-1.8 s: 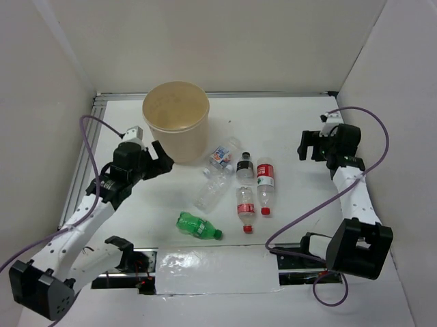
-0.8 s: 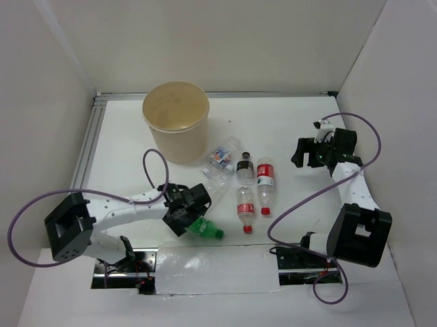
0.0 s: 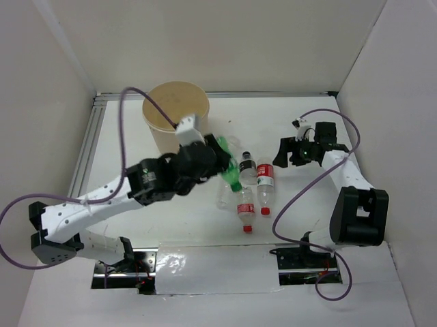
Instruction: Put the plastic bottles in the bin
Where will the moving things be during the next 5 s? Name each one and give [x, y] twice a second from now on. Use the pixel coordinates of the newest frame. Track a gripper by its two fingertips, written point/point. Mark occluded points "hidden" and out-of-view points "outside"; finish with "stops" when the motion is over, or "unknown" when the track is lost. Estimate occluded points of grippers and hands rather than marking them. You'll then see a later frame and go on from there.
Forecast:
green plastic bottle: [229, 164] [162, 109] [166, 111] [173, 114] [185, 117] hidden hidden hidden hidden hidden hidden
large red-label bottle: [265, 185] [265, 185] [269, 183] [256, 124] [200, 76] [181, 103] [184, 121] stops
small red-label bottle: [246, 209] [246, 209] [246, 209] [246, 209] [246, 209] [246, 209] [267, 211] [295, 214] stops
small black-label bottle: [248, 168] [248, 168] [248, 168] [249, 168] [249, 168] [249, 168] [259, 167] [268, 167] [269, 166] [269, 155] [220, 107]
clear bottle with white cap: [225, 186] [225, 186] [226, 186] [226, 185] [226, 184] [227, 183] [232, 178] [237, 168] [238, 166] stops
robot's left gripper: [215, 157]/[228, 154] [149, 96]/[161, 89] [156, 104]/[181, 98] [201, 176]/[223, 188] [203, 192]/[225, 201] [201, 193]/[222, 202] [221, 194]/[232, 199] [235, 191]/[235, 191] [218, 176]/[237, 186] [195, 189]/[214, 196] [190, 205]/[209, 210]
robot's right gripper: [274, 162]/[289, 160] [266, 168]/[281, 165] [260, 177]/[274, 175] [264, 132]/[273, 128] [189, 61]/[195, 49] [175, 88]/[186, 74] [251, 124]/[266, 114] [276, 151]/[292, 144] [265, 169]/[280, 161] [265, 174]/[277, 168] [236, 95]/[247, 80]

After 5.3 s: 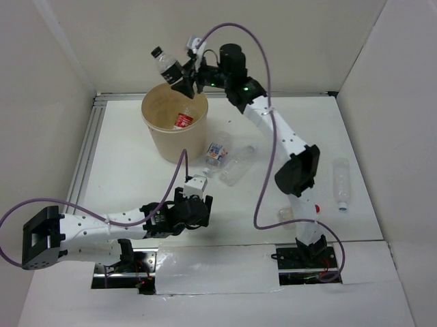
small black-label bottle: [171, 69] [171, 126] [171, 127] [171, 127] [171, 127] hidden hidden hidden hidden hidden hidden
clear bottle with white cap: [238, 165] [238, 165] [238, 165] [240, 165] [240, 168] [219, 120] [189, 86] [173, 114] stops
clear bottle with blue-white cap: [341, 184] [341, 184] [341, 184] [341, 184] [341, 184] [341, 184] [341, 184] [341, 184] [338, 175] [311, 147] [202, 73]
robot's left gripper: [191, 205]/[209, 211] [198, 181]/[217, 188] [238, 157]/[253, 169] [237, 157]/[244, 164] [229, 163]/[243, 176] [237, 157]/[246, 164] [173, 87]/[188, 87] [154, 103]/[178, 103] [213, 145]/[233, 159] [211, 213]/[226, 229] [214, 218]/[229, 234]
robot's right gripper: [172, 86]/[179, 71] [192, 95]/[205, 79] [283, 123]/[301, 119] [299, 152]/[318, 148] [302, 156]/[321, 152] [316, 153]/[338, 153] [321, 163]/[345, 165] [328, 174]/[353, 177] [329, 188]/[352, 191] [320, 151]/[332, 148] [202, 93]/[207, 80]

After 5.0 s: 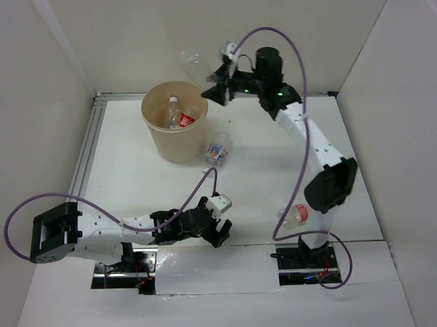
small red-label bottle: [298, 214] [298, 214] [298, 214] [298, 214] [291, 210] [267, 179] [226, 129] [178, 99] [181, 111] stops
clear bottle with blue-white cap: [201, 72] [174, 105] [177, 117] stops
blue-and-orange-label bottle: [217, 153] [217, 153] [217, 153] [217, 153] [217, 153] hidden hidden [217, 153] [217, 153] [217, 154] [222, 145]
robot's left gripper: [214, 218]/[229, 234] [221, 217]/[235, 236] [262, 208]/[270, 231] [287, 206]/[292, 230] [290, 206]/[294, 220] [251, 180]/[259, 194] [206, 116]/[222, 124] [162, 107]/[181, 110] [147, 109]/[174, 112] [145, 172]/[169, 175] [151, 177]/[175, 179]
robot's right gripper: [202, 93]/[207, 80] [174, 100]/[184, 84] [311, 93]/[321, 89] [332, 142]/[345, 138] [327, 148]/[340, 143] [332, 145]/[346, 140] [313, 144]/[320, 138] [264, 144]/[277, 133] [232, 140]/[247, 142] [212, 139]/[229, 142] [223, 146]/[232, 147]

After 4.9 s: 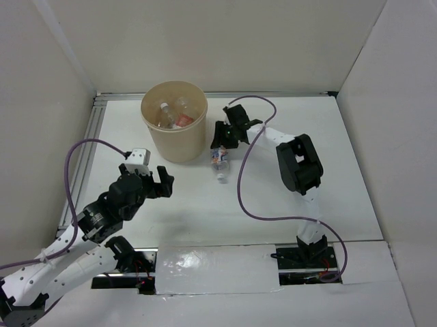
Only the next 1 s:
blue-and-orange-label bottle: [220, 157] [229, 96] [170, 100]
robot's left gripper: [149, 174]/[172, 176] [159, 186]/[181, 189] [160, 193]/[180, 194]
robot's right gripper: [214, 147]/[223, 147] [224, 85]/[235, 80] [155, 88]/[163, 76]

